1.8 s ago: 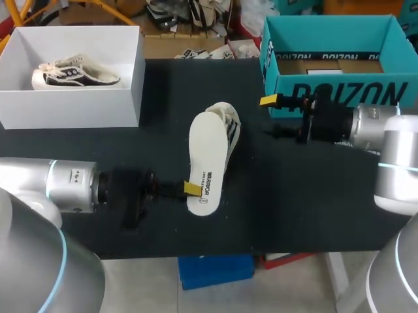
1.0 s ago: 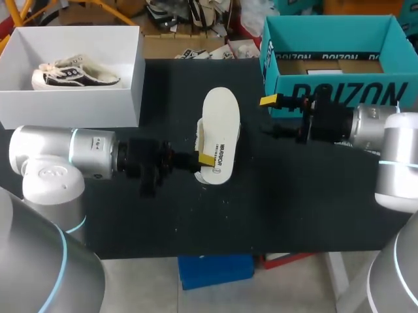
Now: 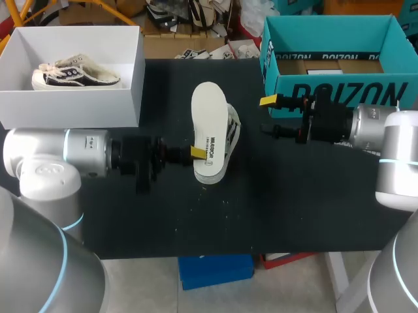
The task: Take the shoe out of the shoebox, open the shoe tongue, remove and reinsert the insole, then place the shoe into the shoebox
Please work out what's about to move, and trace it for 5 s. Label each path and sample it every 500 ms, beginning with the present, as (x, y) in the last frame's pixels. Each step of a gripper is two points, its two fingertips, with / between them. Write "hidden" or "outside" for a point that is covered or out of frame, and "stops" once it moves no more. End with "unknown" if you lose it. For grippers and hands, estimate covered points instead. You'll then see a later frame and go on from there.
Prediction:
robot's left gripper: (206, 157)/(206, 158) (206, 155)/(206, 156) (206, 155)/(206, 156) (206, 154)/(206, 156) (206, 154)/(206, 156) (206, 154)/(206, 156) (202, 148)/(198, 154) (185, 141)/(166, 148) (184, 142)/(155, 143) (208, 134)/(171, 137) (218, 136)/(180, 136)
robot's right gripper: (260, 103)/(259, 126) (254, 108)/(256, 129) (238, 108)/(240, 129) (225, 101)/(228, 121) (217, 105)/(220, 118) (214, 115)/(215, 121) stops

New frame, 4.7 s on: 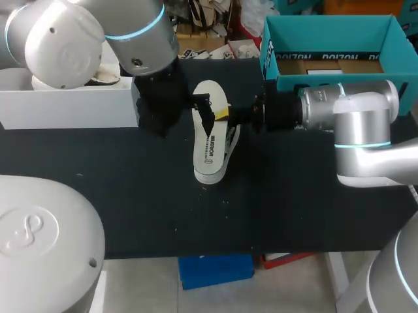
robot's left gripper: (209, 134)/(171, 136) (224, 141)/(185, 140) (230, 144)/(191, 143) (226, 120)/(189, 120) (225, 89)/(189, 91) (224, 76)/(190, 79) (227, 76)/(193, 80) (228, 93)/(193, 96) (226, 120)/(189, 122) (221, 138)/(184, 139) (222, 131)/(186, 137)

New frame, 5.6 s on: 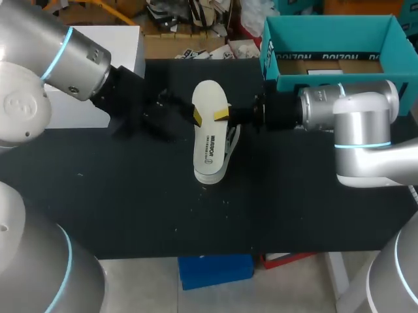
white insole: (210, 127) (210, 127) (210, 127) (210, 127) (210, 127) (210, 126) (202, 138) (192, 155) (182, 171) (172, 176) (172, 175)
robot's left gripper: (201, 124)/(176, 139) (193, 124)/(176, 145) (185, 122)/(182, 148) (187, 123)/(193, 145) (198, 121)/(201, 133) (204, 119)/(206, 127) (211, 129)/(211, 131) (200, 148)/(200, 149) (183, 169)/(183, 170) (172, 175)/(171, 176) (173, 177)/(172, 179)
robot's right gripper: (213, 118)/(213, 119) (213, 118)/(213, 119) (213, 118)/(213, 119) (213, 118)/(213, 119) (213, 118)/(213, 119) (213, 118)/(213, 119) (215, 117)/(215, 119) (234, 117)/(239, 135) (260, 129)/(270, 152) (282, 128)/(293, 151) (285, 129)/(296, 152)

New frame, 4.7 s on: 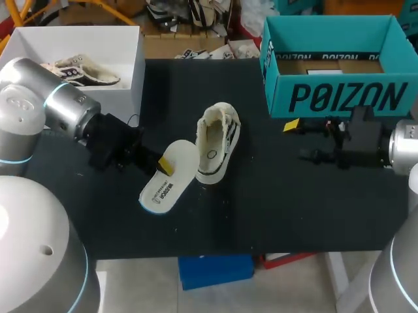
white insole: (170, 176) (173, 174) (177, 172) (184, 168) (190, 163) (196, 159) (202, 153) (204, 151) stops
robot's left gripper: (171, 174)/(170, 175) (174, 178)/(173, 180) (178, 169)/(177, 170) (186, 166)/(185, 167) (190, 162)/(189, 163) (196, 157)/(194, 158) (202, 152)/(201, 152) (207, 146)/(206, 147) (215, 141)/(200, 150) (204, 152)/(194, 156) (202, 157)/(200, 158)

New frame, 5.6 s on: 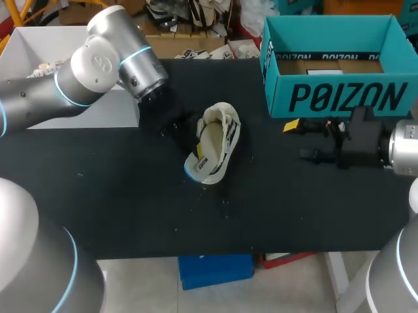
white insole: (206, 151) (208, 149) (210, 147) (210, 147) (210, 148) (211, 147) (211, 149) (211, 147) (213, 144) stops
robot's left gripper: (200, 159)/(199, 160) (206, 154)/(204, 155) (206, 153)/(204, 154) (213, 147)/(200, 154) (205, 159)/(196, 163) (204, 161)/(202, 162) (204, 166)/(202, 167) (203, 162)/(201, 163) (206, 157)/(204, 159) (207, 152)/(205, 153) (210, 151)/(204, 154)

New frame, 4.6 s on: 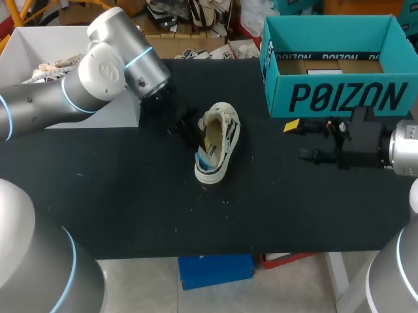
robot's left gripper: (207, 152)/(206, 153) (212, 149)/(202, 155) (208, 156)/(195, 163) (202, 161)/(202, 161) (204, 159)/(203, 159) (205, 158)/(204, 159) (209, 153)/(197, 158) (198, 155)/(198, 155) (200, 162)/(200, 162) (202, 165)/(202, 165) (208, 164)/(208, 164)

